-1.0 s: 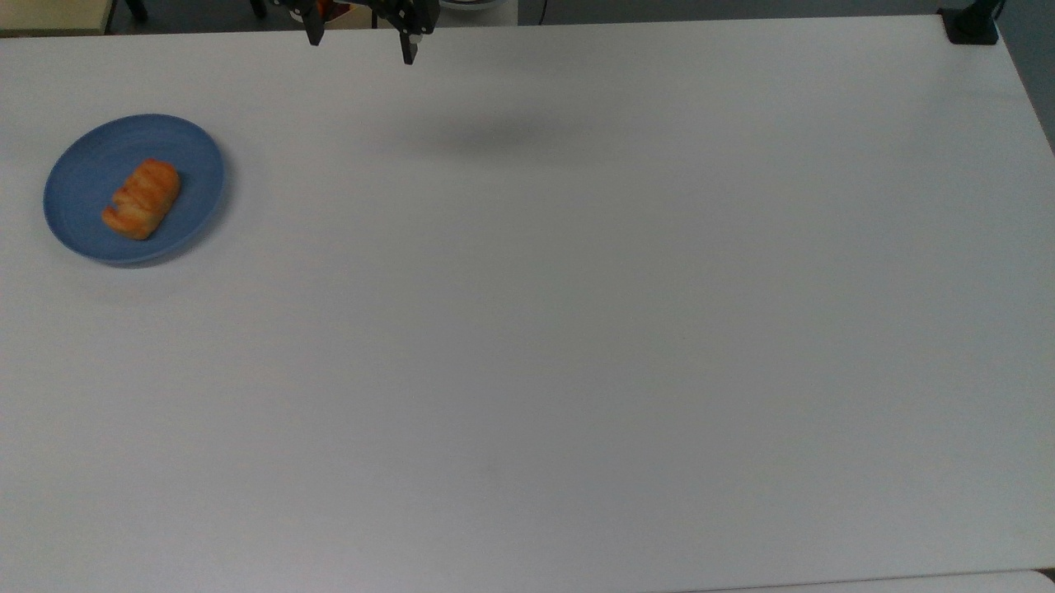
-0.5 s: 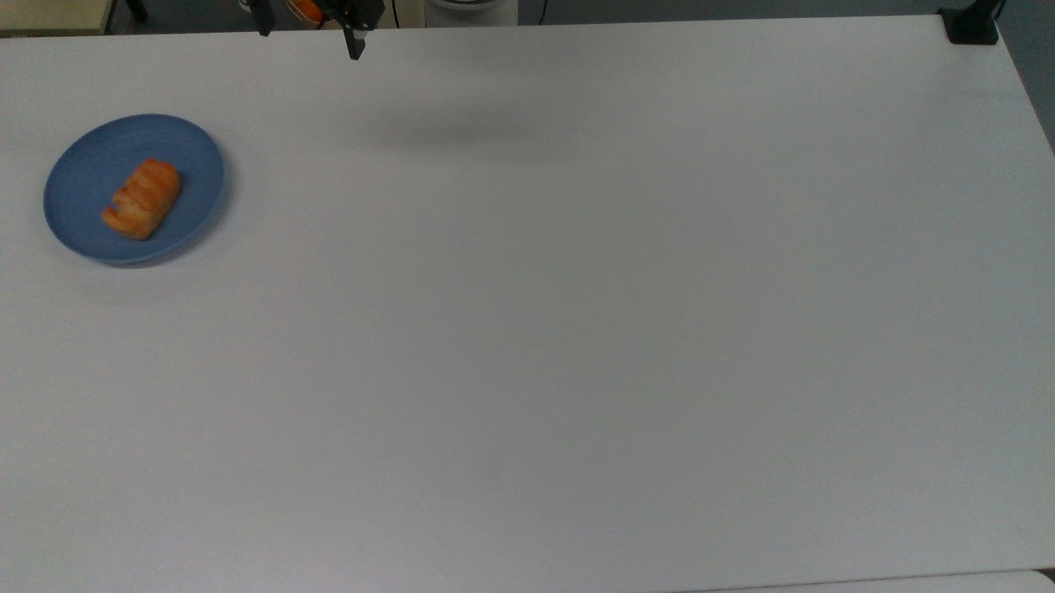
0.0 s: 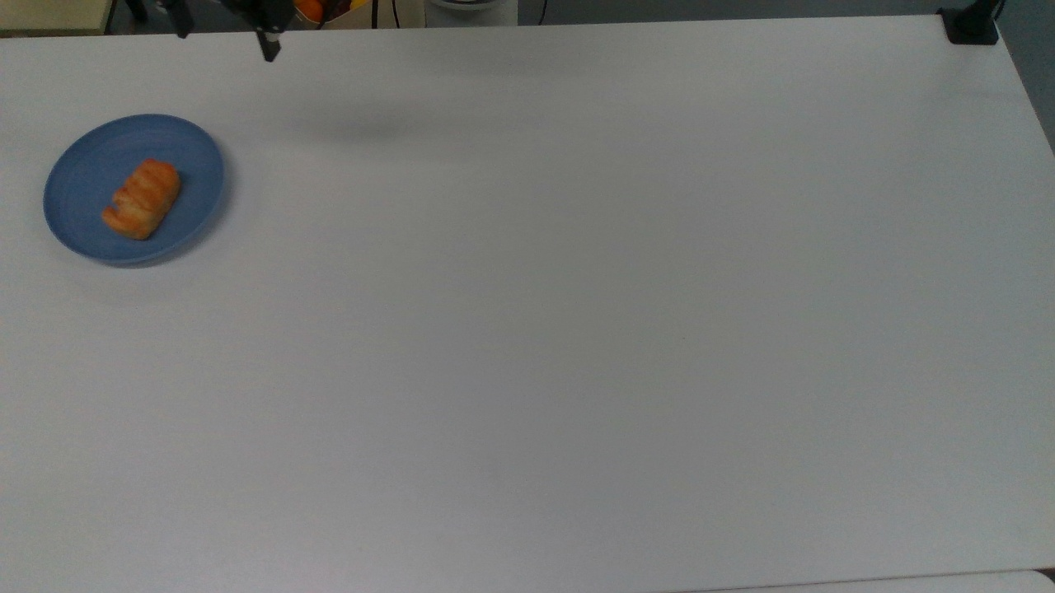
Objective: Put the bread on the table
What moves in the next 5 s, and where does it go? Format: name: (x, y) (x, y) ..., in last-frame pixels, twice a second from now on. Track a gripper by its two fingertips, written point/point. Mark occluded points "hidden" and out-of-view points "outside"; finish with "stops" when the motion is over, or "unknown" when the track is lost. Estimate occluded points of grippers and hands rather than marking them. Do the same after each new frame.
golden brown bread pastry: (142, 199) (142, 199) (142, 199) (142, 199) (142, 199) (142, 199) (139, 201) (124, 189) (92, 161) (89, 156) (143, 180)
gripper: (185, 34)/(265, 56) (70, 69)/(143, 99) (63, 134)/(124, 168) (77, 153)/(135, 185) (101, 177)/(160, 208) (115, 186)/(166, 212) (132, 198)/(155, 208) (125, 195)/(141, 202) (91, 162)/(108, 169) (70, 139)/(89, 146) (125, 172)/(153, 178)

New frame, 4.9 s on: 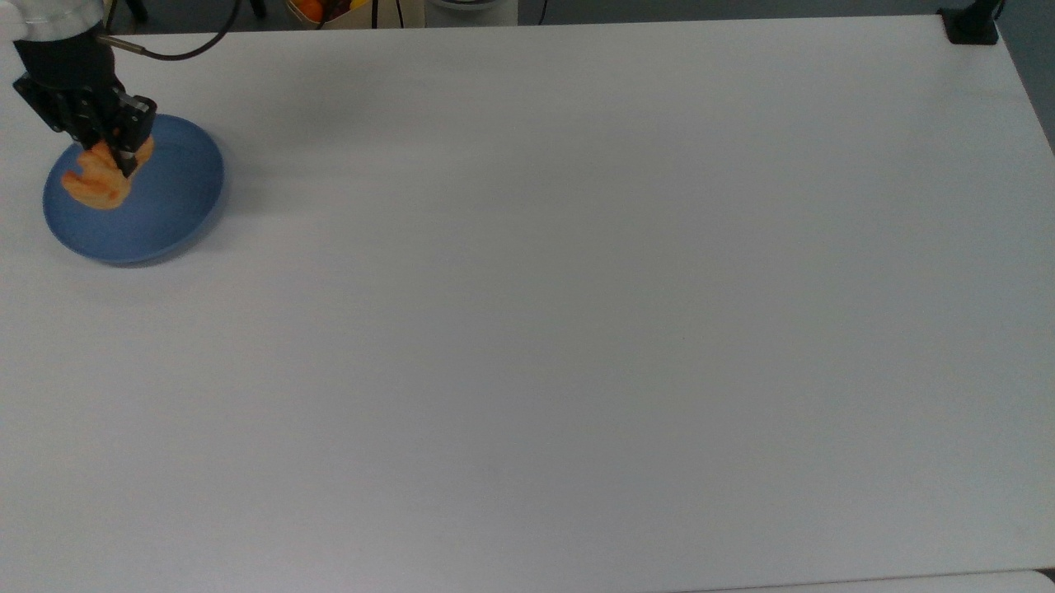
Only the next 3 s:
golden brown bread pastry: (109, 170) (267, 217) (431, 290) (474, 342) (488, 355) stops
gripper: (104, 164)/(129, 171) (235, 213)/(274, 216) (420, 287)/(455, 286) (460, 338)/(493, 337) (467, 352)/(509, 352) (454, 348)/(527, 346) (446, 321)/(526, 325)

